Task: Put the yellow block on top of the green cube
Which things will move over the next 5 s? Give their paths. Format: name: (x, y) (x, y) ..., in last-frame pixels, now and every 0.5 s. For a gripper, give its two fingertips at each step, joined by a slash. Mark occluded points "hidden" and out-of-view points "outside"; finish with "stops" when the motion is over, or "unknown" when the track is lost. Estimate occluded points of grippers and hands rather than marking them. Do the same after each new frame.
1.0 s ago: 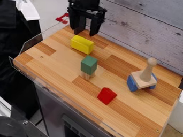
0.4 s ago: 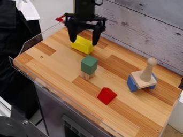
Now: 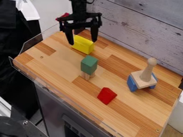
yellow block: (82, 45) (82, 45) (82, 45) (82, 45) (82, 45) (80, 44) (80, 35) (79, 38) (87, 46) (91, 52) (91, 55)
black robot gripper: (72, 45)/(94, 41) (77, 37)/(96, 30) (77, 38)/(94, 31) (75, 42)/(90, 35) (75, 47)/(87, 41) (75, 46)/(85, 41) (73, 39)/(85, 33) (71, 40)/(85, 35) (79, 49)/(93, 43) (83, 55)/(97, 49) (82, 58)/(98, 51)

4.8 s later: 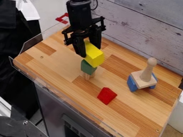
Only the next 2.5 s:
yellow block: (91, 54) (91, 57) stops
black robot gripper: (83, 57)/(98, 50) (80, 60)/(99, 52) (78, 50)/(100, 43) (79, 21)/(102, 23) (82, 23)/(105, 29) (84, 28)/(107, 34)

